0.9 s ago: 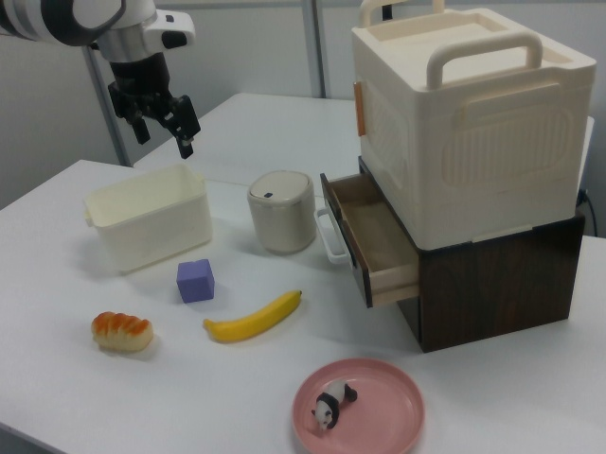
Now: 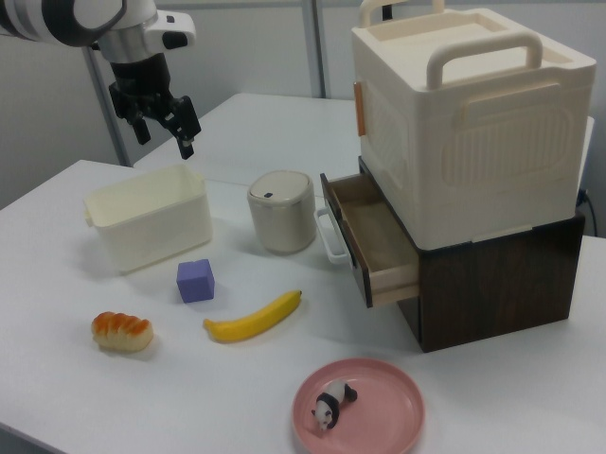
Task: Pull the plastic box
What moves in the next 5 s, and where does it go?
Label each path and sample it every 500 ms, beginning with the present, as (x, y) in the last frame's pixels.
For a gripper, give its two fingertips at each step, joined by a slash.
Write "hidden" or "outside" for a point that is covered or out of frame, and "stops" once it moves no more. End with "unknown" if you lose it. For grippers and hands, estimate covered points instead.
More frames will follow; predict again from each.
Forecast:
white plastic box: (150, 218) (150, 218) (150, 218) (150, 218) (150, 218) (150, 218) (150, 218) (149, 221) (154, 229) (157, 236) (158, 240)
gripper: (188, 156)/(148, 143) (184, 156)/(144, 141) (177, 150)/(135, 140) (165, 148)/(120, 155) (157, 152)/(117, 162) (160, 172)/(123, 188) (161, 197)/(125, 214) (172, 213)/(135, 229) (172, 216)/(133, 232) (178, 227)/(138, 245) (174, 206)/(132, 223)

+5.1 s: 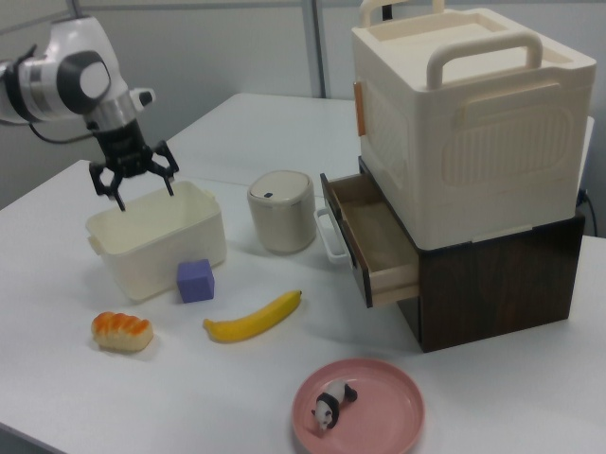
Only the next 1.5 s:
gripper: (171, 196)/(127, 210) (196, 172)/(154, 173) (191, 186)/(154, 179) (194, 188)/(157, 180)

